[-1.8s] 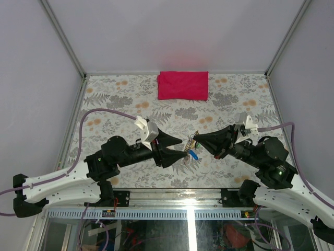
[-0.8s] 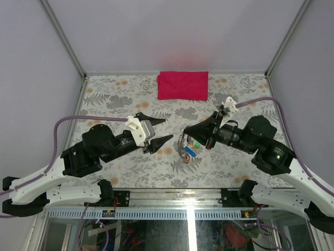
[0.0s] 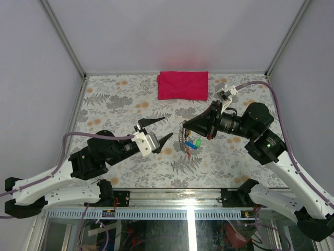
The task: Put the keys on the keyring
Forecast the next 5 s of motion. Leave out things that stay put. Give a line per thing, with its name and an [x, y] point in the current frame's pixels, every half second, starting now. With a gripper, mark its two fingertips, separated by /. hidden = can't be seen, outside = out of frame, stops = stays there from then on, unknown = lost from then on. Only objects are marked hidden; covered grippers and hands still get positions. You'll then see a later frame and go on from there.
robot's left gripper: [166, 119]/[173, 133] [166, 118]/[173, 131] [172, 128]/[177, 140] [175, 132]/[179, 141] [178, 132]/[182, 140] [178, 132]/[182, 140] [177, 131]/[180, 138] [173, 131]/[177, 137] [176, 136]/[182, 145] [180, 134]/[187, 142] [183, 134]/[187, 138]

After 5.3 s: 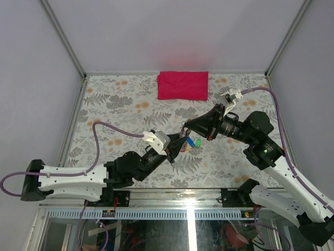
keyring with tagged keys: [185, 135] [185, 136] [184, 139] [185, 139] [184, 141] [178, 136] [174, 132] [174, 133] [173, 134] stops
robot's left gripper: [184, 134]/[186, 137] [182, 135]/[185, 138] [181, 139]/[183, 141] [182, 139]/[185, 141] [183, 141]/[185, 143] [178, 135]/[180, 137] [174, 131]/[176, 133] [174, 132]/[176, 134] [174, 132]/[176, 134] [172, 134]/[174, 136] [174, 134]/[175, 136]
robot's right gripper: [185, 123]/[185, 123] [188, 123]/[189, 121] [198, 130]/[201, 123] [199, 138]/[201, 131] [195, 136]/[196, 128] [186, 134]/[187, 127] [182, 129]/[182, 122] [178, 134]/[178, 128] [178, 134]/[178, 129] stops

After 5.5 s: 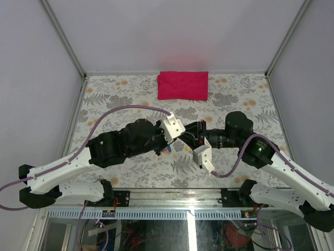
keyring with tagged keys: [171, 137] [171, 137] [170, 137] [170, 136] [172, 135] [175, 133] [175, 134] [180, 141] [181, 146] [179, 150] [180, 152]
robot's left gripper: [174, 136]/[175, 138] [173, 136]/[174, 139] [172, 136]/[173, 139] [171, 134]/[172, 136] [172, 132]/[173, 134] [173, 131]/[176, 135] [166, 128]/[172, 139] [164, 130]/[168, 140] [174, 136]/[176, 143] [180, 138]/[181, 143] [178, 139]/[179, 144]
robot's right gripper: [176, 135]/[176, 130] [175, 135]/[175, 134] [175, 133]/[175, 133] [175, 130]/[175, 130] [176, 125]/[176, 125] [178, 121]/[178, 121] [180, 122]/[180, 122] [183, 131]/[183, 131] [184, 139]/[184, 139] [182, 141]/[182, 141] [182, 142]/[182, 142]

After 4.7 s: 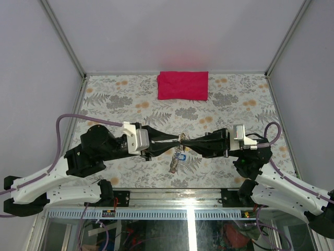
keyring with tagged keys: [178, 152] [177, 151] [182, 153] [178, 155] [174, 154] [176, 155] [178, 156] [177, 156] [179, 156] [183, 156] [187, 156]
robot's left gripper: [180, 138]/[181, 142] [178, 140]/[179, 145] [179, 141]/[179, 145] [179, 143]/[179, 144] [178, 145]/[178, 146] [175, 145]/[176, 146] [176, 145]/[176, 145] [178, 146]/[178, 146] [178, 146]/[178, 147] [172, 142]/[174, 150] [179, 145]/[181, 152]
robot's right gripper: [182, 142]/[182, 142] [182, 142]/[182, 142] [181, 143]/[181, 143] [180, 143]/[180, 143] [184, 146]/[184, 139] [188, 145]/[188, 140] [182, 149]/[182, 143] [180, 147]/[179, 143] [180, 147]/[180, 147] [185, 142]/[185, 142] [192, 146]/[192, 146]

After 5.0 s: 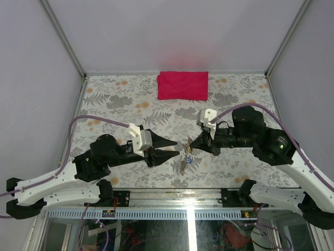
keyring with tagged keys: [187, 156] [190, 158] [191, 160] [192, 159] [191, 159] [182, 159] [177, 159] [178, 159] [183, 157] [189, 153] [194, 150]
robot's left gripper: [178, 144]/[180, 152] [184, 146]/[186, 154] [188, 148]/[190, 155] [190, 150]/[191, 154] [191, 152]/[191, 152] [181, 150]/[181, 150] [177, 147]/[177, 148] [179, 148]/[179, 149] [179, 148]/[179, 149] [182, 147]/[182, 155] [177, 146]/[178, 156]
robot's right gripper: [191, 145]/[191, 145] [197, 151]/[197, 151] [195, 151]/[195, 151] [193, 151]/[193, 151] [192, 152]/[192, 152] [190, 153]/[191, 143] [184, 146]/[184, 138] [181, 149]/[181, 144] [180, 149]/[180, 148] [185, 146]/[185, 146] [195, 141]/[195, 141]

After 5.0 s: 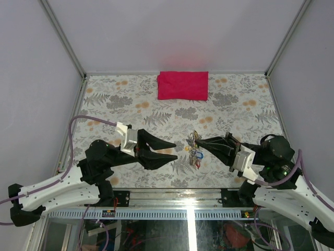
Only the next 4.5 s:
keyring with tagged keys: [194, 150] [194, 151] [193, 152] [189, 154] [190, 153] [187, 156] [187, 157] [187, 157] [187, 156] [184, 158]
robot's left gripper: [177, 146]/[178, 156] [178, 144]/[180, 152] [184, 141]/[186, 150] [188, 142]/[189, 149] [189, 143]/[190, 149] [185, 140]/[186, 147] [187, 142]/[188, 148] [189, 144]/[190, 149] [190, 147]/[190, 148] [187, 149]/[187, 149]
robot's right gripper: [195, 141]/[195, 141] [193, 141]/[193, 141] [193, 144]/[193, 144] [190, 143]/[190, 143] [190, 144]/[190, 144] [191, 146]/[191, 146] [191, 146]/[191, 146] [191, 147]/[191, 147] stops

